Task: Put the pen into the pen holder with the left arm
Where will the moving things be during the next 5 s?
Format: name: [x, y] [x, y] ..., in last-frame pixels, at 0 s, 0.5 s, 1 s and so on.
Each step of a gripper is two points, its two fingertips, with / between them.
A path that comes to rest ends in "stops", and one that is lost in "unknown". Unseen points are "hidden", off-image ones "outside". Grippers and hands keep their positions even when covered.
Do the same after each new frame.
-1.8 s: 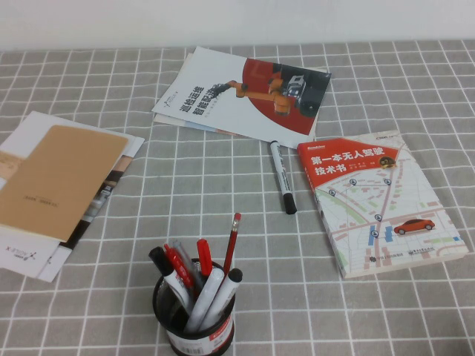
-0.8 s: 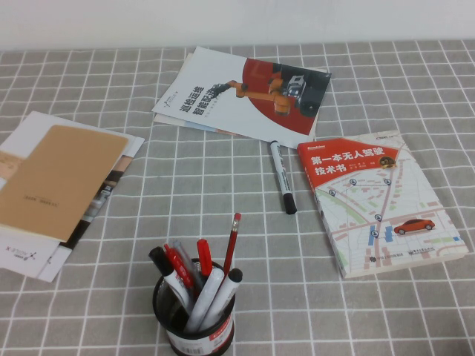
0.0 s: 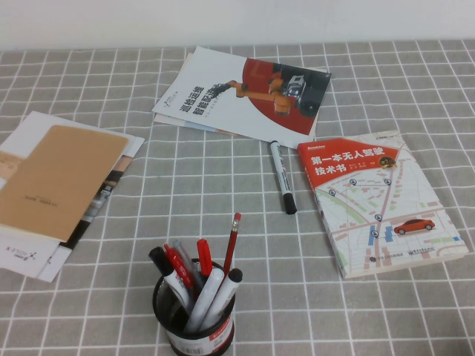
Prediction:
white marker with black cap: [283, 177] [283, 177] [283, 177] [283, 177] [283, 177] [283, 177] [282, 177] [280, 177] [277, 178] [277, 167] [265, 114]
robot's left gripper: outside outside [55, 190]/[55, 190] [184, 161]/[184, 161] [259, 159]/[259, 159] [303, 165]/[303, 165] [272, 163]/[291, 165] [271, 177]/[289, 180] [268, 183]/[285, 186] [270, 181]/[276, 182] [261, 114]/[268, 117]

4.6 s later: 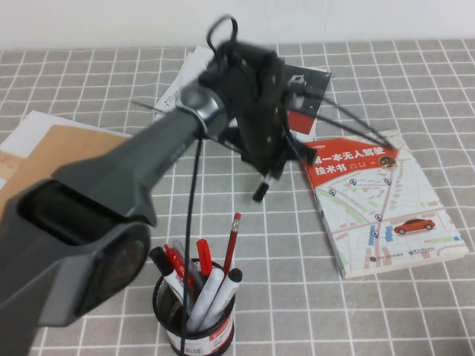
white marker with black cap: [278, 165] [262, 101] [194, 129] [152, 173] [144, 219] [123, 227] [119, 234] [160, 246] [180, 254] [183, 257] [183, 260]
robot's left gripper: [270, 171]/[276, 173] [251, 106]/[259, 109] [173, 119]/[183, 122] [139, 202]/[148, 206] [146, 222]/[155, 227] [120, 245]/[129, 249] [118, 245]/[127, 249] [167, 252]/[175, 258] [178, 260]/[186, 265] [182, 268]/[189, 273] [179, 268]/[187, 272]

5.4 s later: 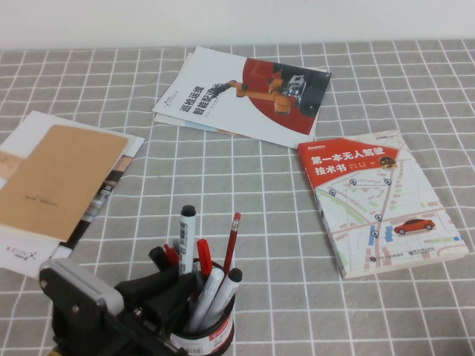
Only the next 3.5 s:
white marker with black cap: [186, 266] [200, 266] [210, 277] [214, 281] stops
robot's left gripper: [181, 273]/[188, 277] [173, 268]/[198, 282] [175, 257]/[194, 269] [156, 267]/[156, 267] [124, 243]/[124, 243] [110, 232]/[111, 232] outside outside

